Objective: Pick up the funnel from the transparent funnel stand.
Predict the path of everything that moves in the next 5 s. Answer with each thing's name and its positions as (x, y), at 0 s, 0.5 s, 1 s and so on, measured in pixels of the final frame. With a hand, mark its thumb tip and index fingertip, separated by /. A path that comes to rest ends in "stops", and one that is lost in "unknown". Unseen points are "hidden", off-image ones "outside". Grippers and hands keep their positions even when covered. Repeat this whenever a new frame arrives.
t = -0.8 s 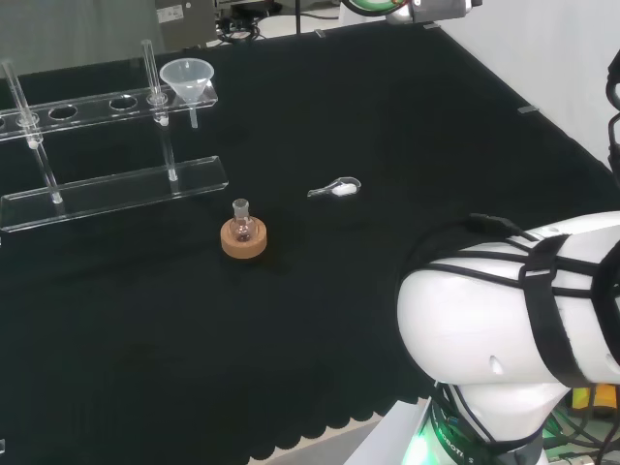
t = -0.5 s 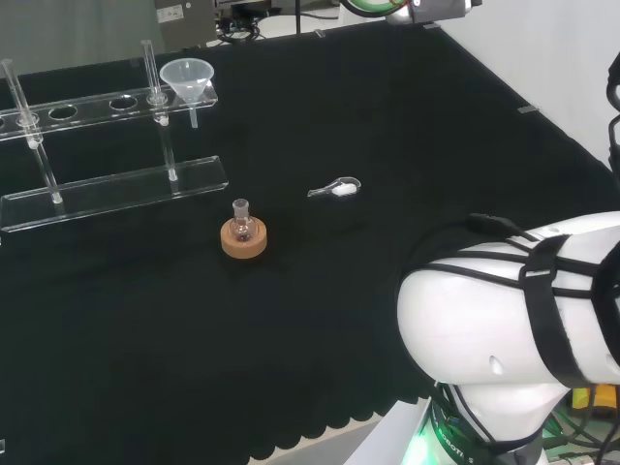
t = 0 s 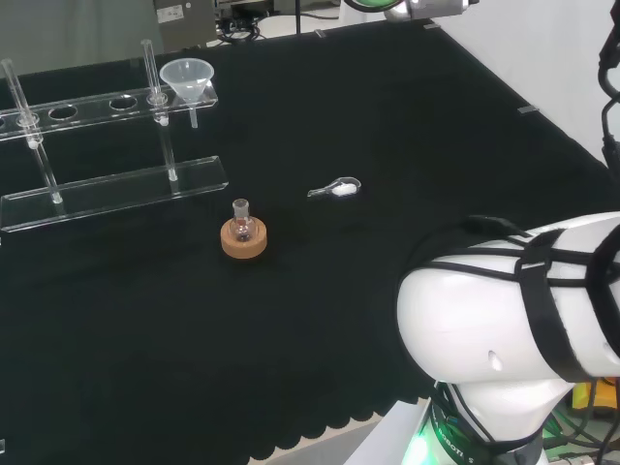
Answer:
white robot hand with black fingertips: outside outside outside outside (199, 25)/(223, 3) (182, 55)/(201, 10) (171, 74)/(187, 21) (172, 85)/(187, 33) (173, 89)/(187, 37) (171, 91)/(183, 40) (168, 95)/(179, 44)

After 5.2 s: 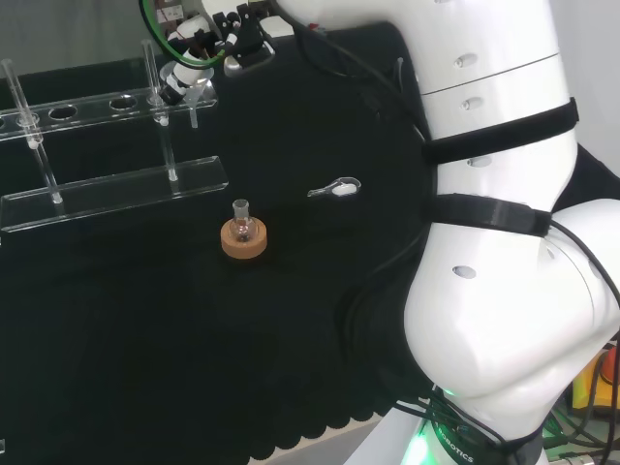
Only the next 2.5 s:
translucent plastic funnel: (189, 84) (189, 84) (189, 84) (189, 79) (190, 60) (190, 45)
white robot hand with black fingertips: (168, 98)/(178, 46) (171, 104)/(176, 50) (182, 107)/(176, 54) (188, 103)/(177, 52) (186, 86)/(177, 33) (185, 73)/(178, 17)

